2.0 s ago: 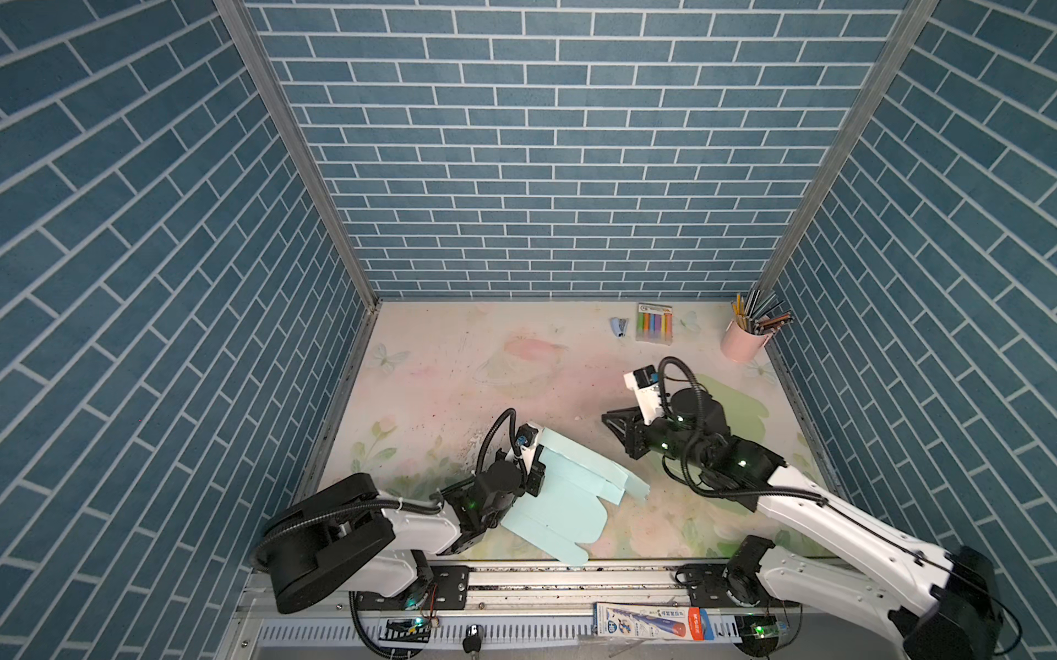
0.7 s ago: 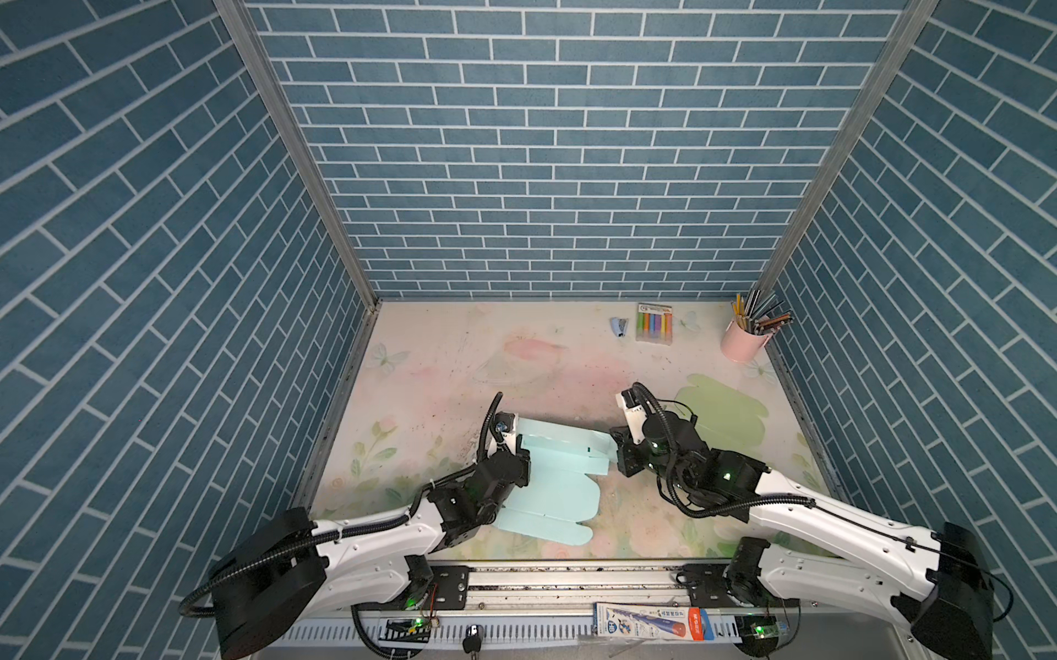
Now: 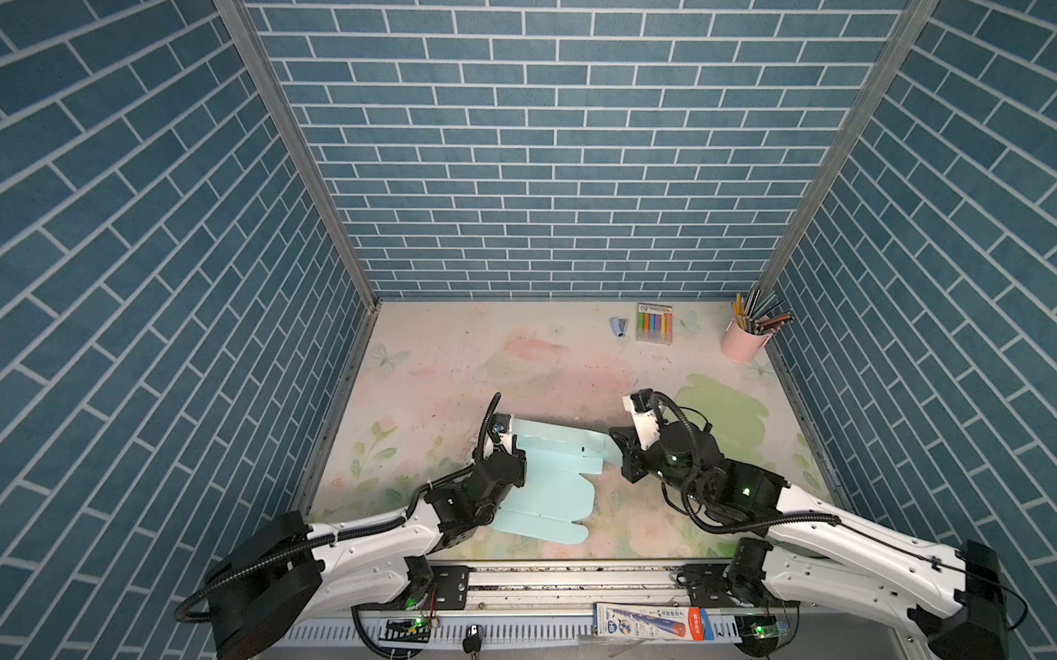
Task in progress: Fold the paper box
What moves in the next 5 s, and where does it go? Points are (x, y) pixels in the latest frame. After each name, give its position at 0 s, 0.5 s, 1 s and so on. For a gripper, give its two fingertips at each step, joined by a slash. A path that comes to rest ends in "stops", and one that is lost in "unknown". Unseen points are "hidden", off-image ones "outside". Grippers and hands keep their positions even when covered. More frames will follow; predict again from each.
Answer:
light blue paper box: (552, 477) (547, 477) (542, 474) (541, 468) (540, 462) (540, 457) (540, 456) (537, 457) (532, 461) (532, 470) (529, 470)
robot's left gripper: (512, 436)/(515, 437) (511, 435)/(513, 436) (510, 433)/(512, 434) (499, 424)/(501, 424) (498, 416)/(500, 416) (502, 418)/(504, 418) (506, 420)/(508, 420) (500, 421)/(502, 421) (501, 422)/(503, 422) (510, 429)/(512, 429) (513, 430)/(514, 430)
robot's right gripper: (610, 432)/(610, 432) (593, 442)/(593, 442) (579, 437)/(580, 437) (601, 440)/(602, 440) (602, 450)/(603, 449) (594, 449)/(594, 449) (578, 443)/(578, 443) (578, 443)/(579, 442) (627, 421)/(631, 417) (593, 448)/(595, 443) (572, 457)/(575, 450)

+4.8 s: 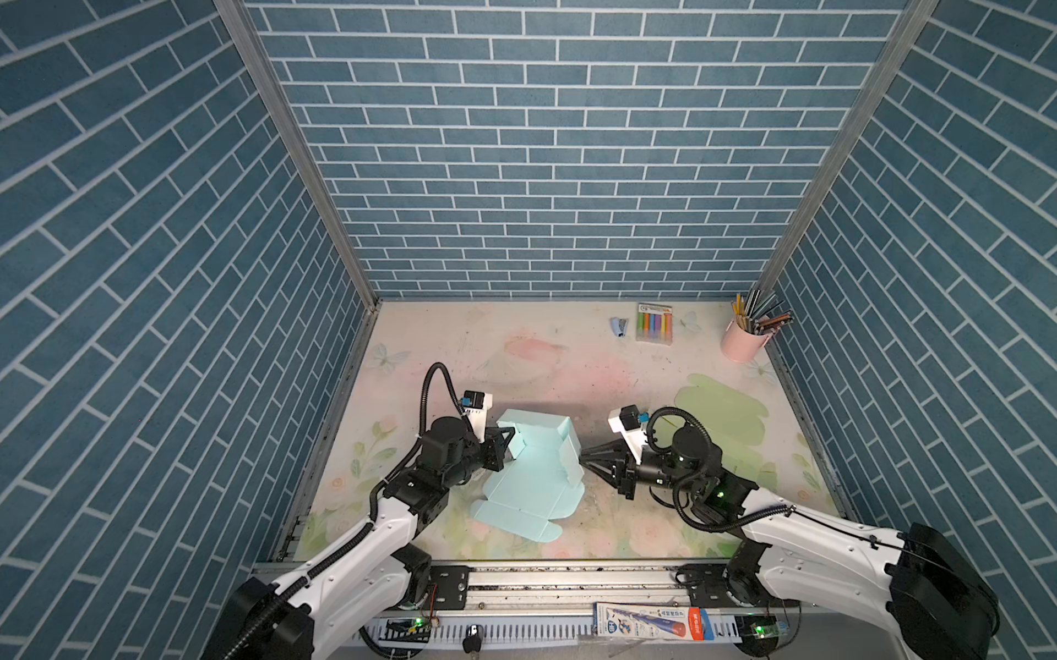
light blue paper box: (530, 470) (527, 469) (535, 467) (541, 468) (545, 469) (547, 469) (546, 471) (545, 473) (546, 475) (549, 482) (549, 498)
robot's left gripper: (512, 430)/(514, 430) (507, 429)/(509, 429) (499, 434)/(501, 434) (505, 438)/(507, 438) (508, 441)/(510, 441) (512, 440)/(514, 440) (514, 440)/(517, 441) (512, 444)/(515, 444) (513, 443)/(516, 443) (516, 442)/(518, 443) (527, 446)/(529, 447)
robot's right gripper: (580, 460)/(582, 455) (560, 452)/(566, 442) (556, 440)/(566, 433) (566, 429)/(573, 426) (574, 424)/(577, 423) (579, 422)/(582, 421) (582, 419)/(585, 418) (580, 421)/(582, 420) (576, 423)/(583, 420) (564, 440)/(596, 426) (566, 419)/(594, 407)

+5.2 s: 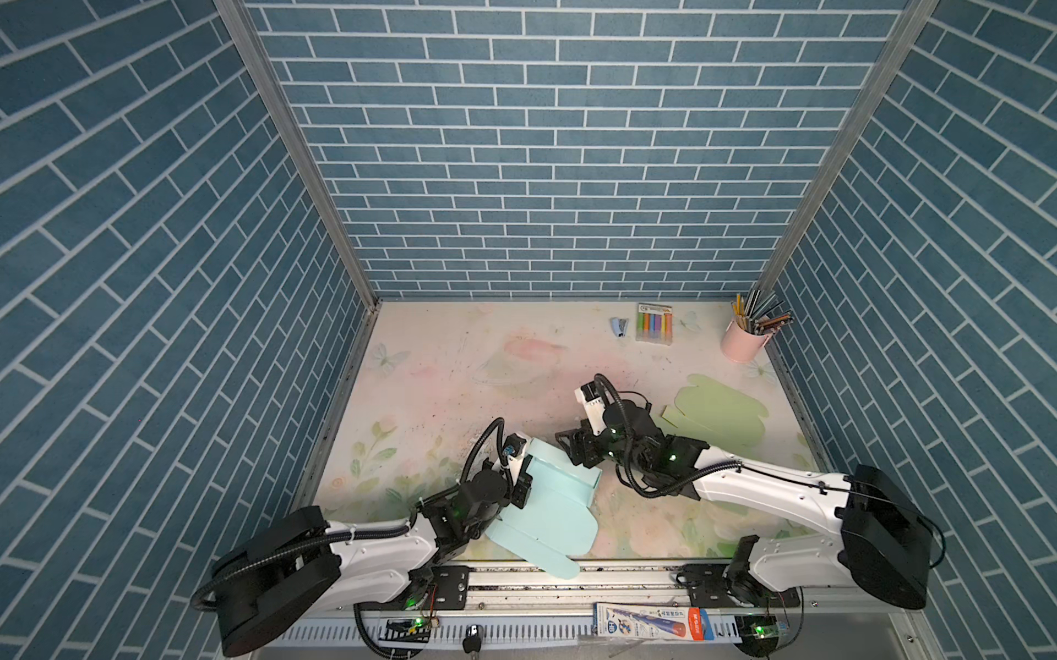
light blue paper box: (548, 505) (547, 506) (546, 506) (546, 505) (546, 504) (540, 506) (531, 508) stops
robot's right gripper: (557, 435)/(581, 423) (539, 460)/(555, 450) (542, 459)/(556, 451) (551, 458)/(569, 450) (550, 454)/(570, 443) (545, 475)/(562, 464) (545, 481)/(559, 472) stops

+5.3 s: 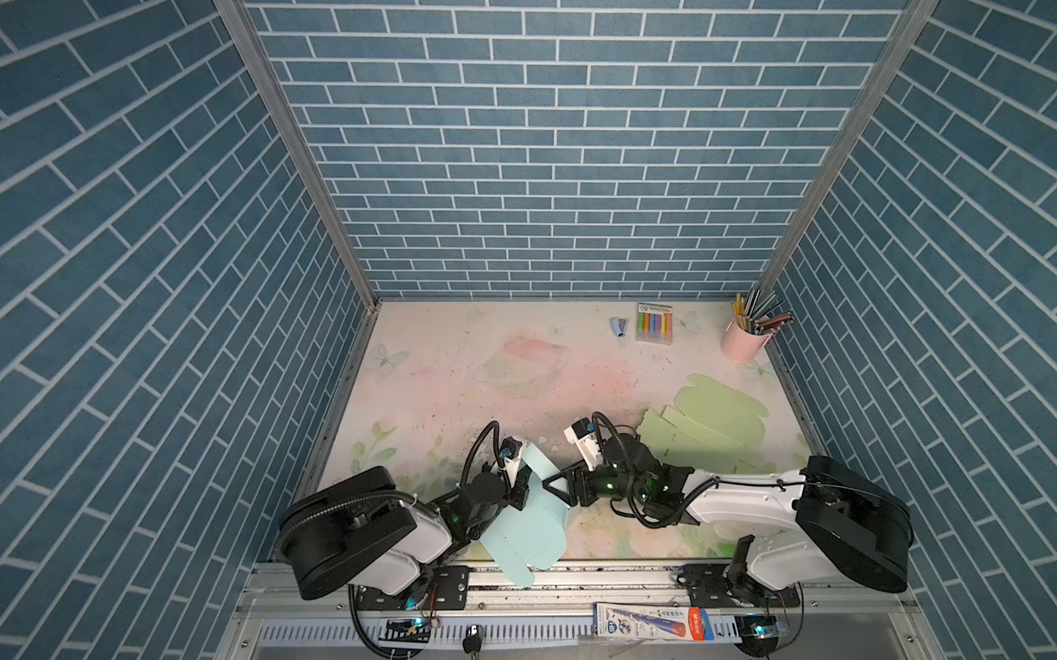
light blue paper box: (527, 512) (530, 513) (533, 513) (535, 513) (557, 493) (565, 485) (568, 480) (571, 477) (565, 474) (562, 443) (568, 459)
robot's left gripper: (523, 455)/(534, 461) (519, 465)/(532, 472) (509, 471)/(526, 478) (506, 475)/(525, 480) (505, 467)/(527, 473) (498, 464)/(526, 465) (515, 484)/(539, 481) (532, 477)/(538, 475) (527, 469)/(528, 469) (530, 423)/(530, 423) (551, 432)/(551, 432)
robot's right gripper: (544, 484)/(558, 477) (545, 477)/(565, 465) (535, 472)/(562, 452) (541, 477)/(564, 458) (569, 463)/(588, 452) (589, 450)/(604, 445) (595, 449)/(608, 445) (595, 451)/(607, 447) (591, 461)/(609, 450) (604, 447)/(627, 433) (594, 431)/(613, 396)

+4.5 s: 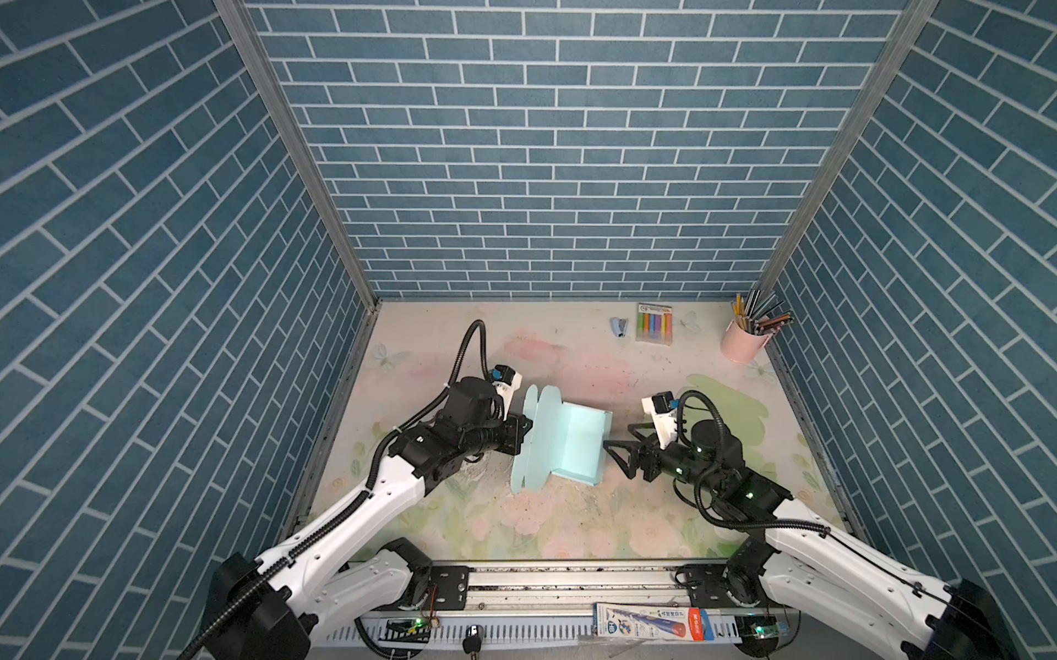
light blue paper box: (561, 441) (568, 460) (574, 470) (571, 473) (565, 468) (568, 462) (571, 457) stops
robot's left gripper: (531, 423)/(531, 423) (551, 433)/(552, 433) (559, 441)/(560, 442) (553, 439)/(554, 440) (546, 430)/(551, 436) (514, 422)/(545, 437) (515, 425)/(544, 434) (520, 434)/(544, 444) (524, 442)/(535, 446) (529, 447)/(529, 447) (531, 450)/(532, 450)
robot's right gripper: (605, 443)/(628, 429) (592, 432)/(609, 396) (580, 435)/(587, 399) (581, 431)/(583, 420) (579, 428)/(579, 427) (592, 429)/(592, 429) (596, 424)/(596, 424) stops

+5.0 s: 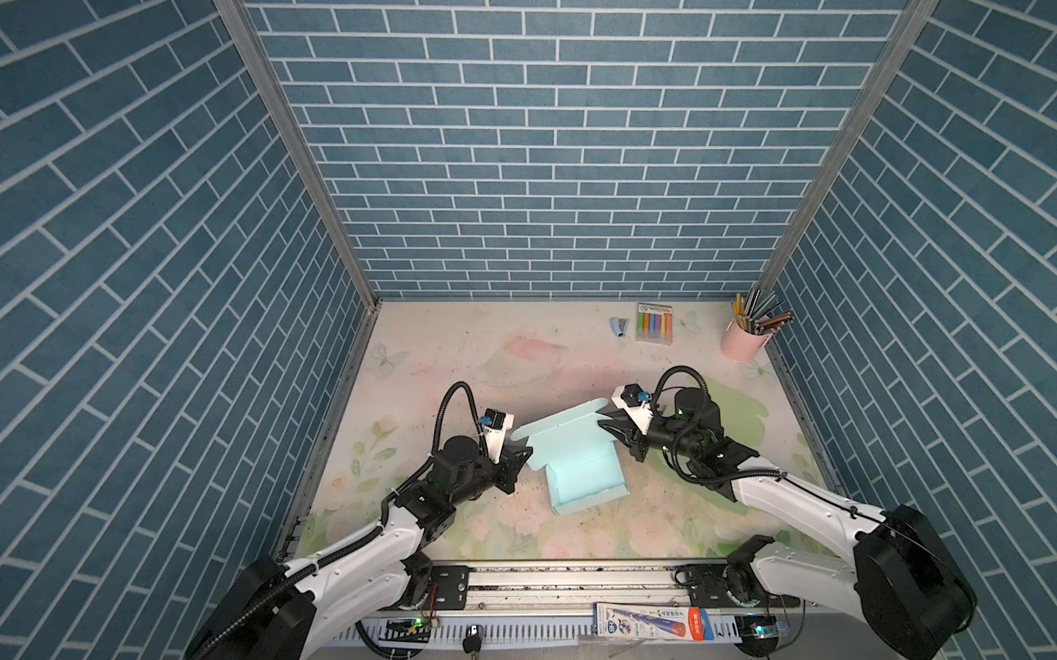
light blue paper box: (575, 455) (573, 454) (571, 454) (561, 444) (550, 435) (538, 427) (535, 423) (535, 427) (537, 432) (538, 437) (529, 445)
robot's left gripper: (531, 450)/(532, 450) (530, 449)/(530, 450) (529, 449)/(529, 449) (520, 436)/(521, 436) (515, 425)/(515, 425) (510, 409)/(511, 409) (511, 402)/(511, 402) (506, 415)/(506, 415) (505, 424)/(506, 424) (507, 430)/(507, 430) (498, 435)/(498, 435)
robot's right gripper: (599, 423)/(601, 418) (601, 421)/(603, 417) (601, 420)/(602, 419) (590, 414)/(591, 414) (577, 406)/(578, 404) (571, 413)/(574, 411) (566, 413)/(571, 409) (562, 413)/(566, 410) (561, 413)/(565, 410) (562, 419)/(566, 416) (555, 437)/(559, 433)

